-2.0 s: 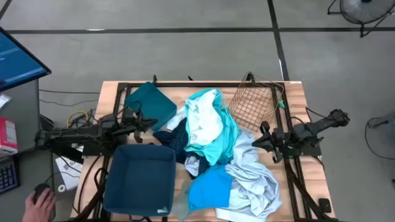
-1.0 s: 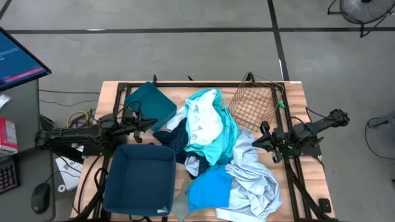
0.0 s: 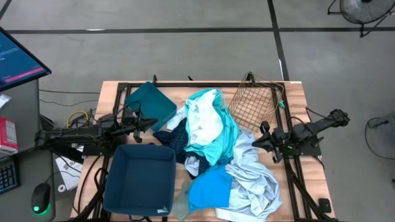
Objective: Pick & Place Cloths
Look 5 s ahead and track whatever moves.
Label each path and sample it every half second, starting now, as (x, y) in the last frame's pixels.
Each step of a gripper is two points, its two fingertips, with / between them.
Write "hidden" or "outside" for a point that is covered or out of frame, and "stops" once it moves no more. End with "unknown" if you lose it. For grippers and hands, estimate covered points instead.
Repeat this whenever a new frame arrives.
robot's left gripper: (158, 121)/(158, 121) (158, 120)/(158, 120) (158, 120)/(158, 120) (158, 120)/(158, 120) (153, 112)/(153, 112) (185, 111)/(185, 113) (201, 115)/(202, 122) (179, 115)/(181, 120) (171, 119)/(172, 124) (154, 117)/(154, 122) (152, 123)/(152, 128)
robot's right gripper: (252, 145)/(252, 144) (252, 145)/(252, 144) (252, 145)/(252, 144) (252, 145)/(252, 144) (252, 145)/(252, 144) (252, 144)/(252, 144) (257, 140)/(256, 139) (270, 131)/(269, 131) (252, 114)/(253, 112) (213, 116)/(219, 104) (199, 126)/(205, 114)

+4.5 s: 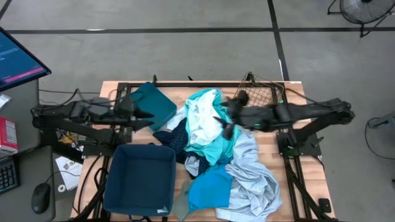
turquoise and white dress: (210, 126) (210, 126) (210, 126) (210, 126) (213, 122) (226, 101) (246, 80) (251, 77) (252, 84) (245, 97) (243, 103)
robot's left gripper: (154, 117)/(154, 122) (152, 123)/(152, 128) (158, 129)/(157, 133) stops
robot's right gripper: (213, 116)/(219, 104) (199, 126)/(205, 114) (207, 135)/(212, 124) (209, 135)/(210, 134) (203, 105)/(203, 105) (262, 39)/(262, 39) (290, 6)/(290, 6) outside (314, 21)/(314, 21) (280, 58)/(280, 58) (256, 101)/(256, 101)

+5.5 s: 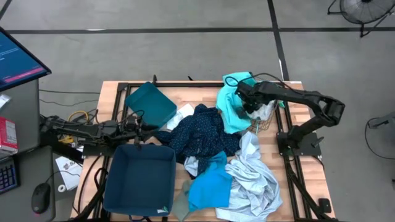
robot's left gripper: (159, 127)/(159, 131) (158, 126)/(159, 130) (159, 126)/(159, 130) (159, 126)/(159, 130) (158, 126)/(159, 130) (158, 125)/(158, 130) (158, 124)/(158, 128) (154, 114)/(153, 117) (183, 95)/(185, 103) (214, 91)/(216, 100) (218, 107)/(218, 117)
robot's right gripper: (249, 109)/(251, 108) (233, 95)/(244, 88) (234, 101)/(246, 95) (251, 100)/(251, 100) (245, 91)/(247, 89) (238, 95)/(249, 86) (241, 102)/(243, 100) (261, 97)/(261, 97) (255, 106)/(255, 106) (253, 111)/(253, 111) (251, 111)/(251, 111)

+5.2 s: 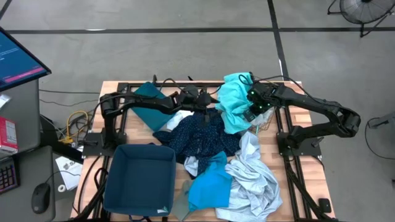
turquoise and white dress: (241, 104) (241, 104) (242, 104) (241, 109) (239, 112) (238, 111) (240, 110) (244, 106) (250, 102) (250, 105) (251, 106)
robot's left gripper: (219, 102)/(221, 112) (226, 100)/(228, 109) (225, 107)/(225, 108) (233, 94)/(233, 94) (238, 88)/(238, 88) (219, 93)/(219, 93) (192, 86)/(193, 89) (188, 89)/(189, 92) stops
robot's right gripper: (251, 112)/(251, 112) (251, 112)/(251, 112) (250, 113)/(250, 112) (250, 100)/(253, 97) (240, 101)/(246, 88) (230, 120)/(231, 106) (223, 116)/(225, 103) (229, 96)/(229, 96) (275, 87)/(275, 87) (252, 106)/(252, 106) (252, 108)/(253, 107)

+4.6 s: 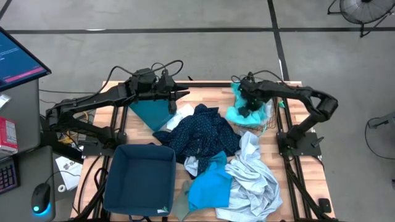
turquoise and white dress: (250, 105) (251, 106) (253, 107) (255, 107) (260, 106) (258, 105) (256, 104) (256, 105) (257, 105) (254, 105) (252, 104)
robot's left gripper: (188, 89)/(189, 92) (188, 89)/(189, 92) (188, 89)/(189, 92) (188, 89)/(189, 92) (188, 93)/(189, 96) (188, 92)/(189, 95) (188, 92)/(189, 95) (196, 84)/(196, 87) (220, 87)/(221, 89) (226, 83)/(226, 84) (229, 83)/(229, 83)
robot's right gripper: (252, 108)/(252, 108) (251, 104)/(252, 103) (243, 103)/(248, 98) (244, 116)/(248, 111) (256, 114)/(257, 114) (257, 103)/(258, 102) (251, 90)/(254, 88) (252, 109)/(255, 105) (253, 115)/(255, 113) (248, 112)/(250, 111) (245, 113)/(247, 112)

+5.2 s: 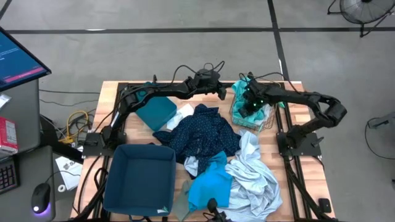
robot's left gripper: (228, 85)/(228, 85) (232, 89)/(232, 89) (222, 79)/(222, 79) (193, 62)/(193, 62) (182, 70)/(182, 70) (183, 72)/(183, 72) (183, 72)/(183, 72) (182, 75)/(185, 79) (160, 91)/(161, 96) (150, 94)/(150, 100) (151, 96)/(152, 107)
robot's right gripper: (244, 111)/(246, 110) (247, 108)/(249, 106) (234, 90)/(240, 83) (234, 85)/(238, 81) (246, 85)/(246, 85) (251, 107)/(251, 107) (251, 108)/(251, 108) (250, 102)/(257, 98) (244, 133)/(249, 128) (250, 161)/(257, 155) (244, 164)/(255, 155)

